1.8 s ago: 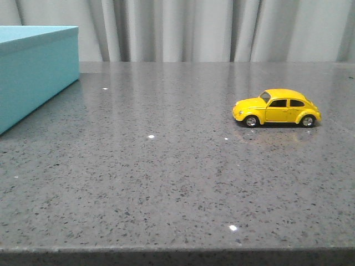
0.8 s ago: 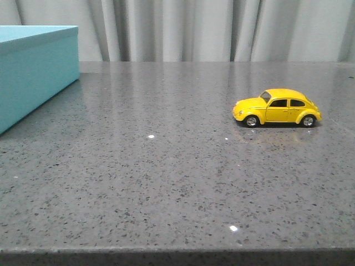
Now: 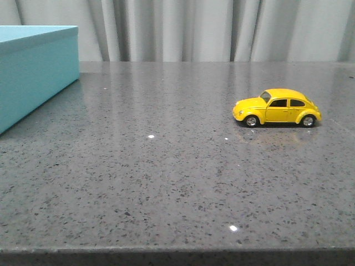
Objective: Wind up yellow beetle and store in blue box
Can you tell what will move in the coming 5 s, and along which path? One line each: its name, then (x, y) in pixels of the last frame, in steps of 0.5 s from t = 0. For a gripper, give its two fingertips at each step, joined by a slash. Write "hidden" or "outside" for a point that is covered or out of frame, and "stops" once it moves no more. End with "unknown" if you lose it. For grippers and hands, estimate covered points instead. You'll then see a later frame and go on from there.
yellow toy beetle car: (277, 108) (277, 108) (277, 108) (277, 108) (277, 108) (277, 108) (274, 107) (294, 107) (336, 107) (321, 106) (245, 106)
right gripper: outside outside outside outside outside (258, 93)/(310, 98) (257, 96)/(309, 101) (278, 99)/(331, 101) (319, 97)/(351, 99) outside outside

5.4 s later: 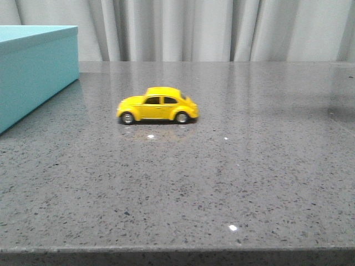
yellow toy beetle car: (158, 106) (119, 106) (118, 106) (118, 106) (119, 106) (121, 106) (122, 104) hidden hidden hidden hidden
left gripper: outside outside outside (91, 41)/(95, 36) (115, 95)/(117, 88) (118, 108)/(120, 101) (118, 105)/(120, 97) outside outside outside outside

